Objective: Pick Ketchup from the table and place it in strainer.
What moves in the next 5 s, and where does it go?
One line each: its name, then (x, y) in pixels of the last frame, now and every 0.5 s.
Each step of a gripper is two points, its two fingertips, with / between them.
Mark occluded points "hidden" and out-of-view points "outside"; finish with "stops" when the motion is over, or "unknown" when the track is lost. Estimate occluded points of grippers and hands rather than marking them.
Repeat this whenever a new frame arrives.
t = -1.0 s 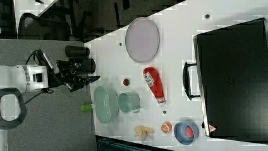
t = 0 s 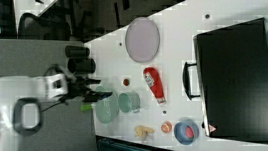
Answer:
red ketchup bottle: (154, 84) (154, 84) (154, 84) (154, 84) (151, 84) (132, 79) (112, 75) (99, 88) (93, 100) (102, 106) (106, 108)
black robot gripper: (101, 81)/(112, 93) (138, 90)/(143, 90) (146, 89)/(150, 90) (153, 89)/(157, 90) (156, 88)/(160, 89) (133, 85)/(137, 85) (110, 82)/(115, 82) (98, 94)/(102, 93) (93, 103)/(96, 103) (100, 104)/(104, 104) (102, 99)/(107, 104)

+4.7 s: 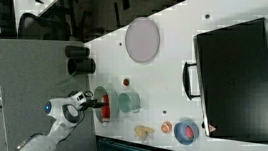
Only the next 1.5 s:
black robot gripper: (104, 104)/(107, 104) (101, 95)/(107, 103) (99, 86)/(106, 103) (96, 78)/(106, 102)

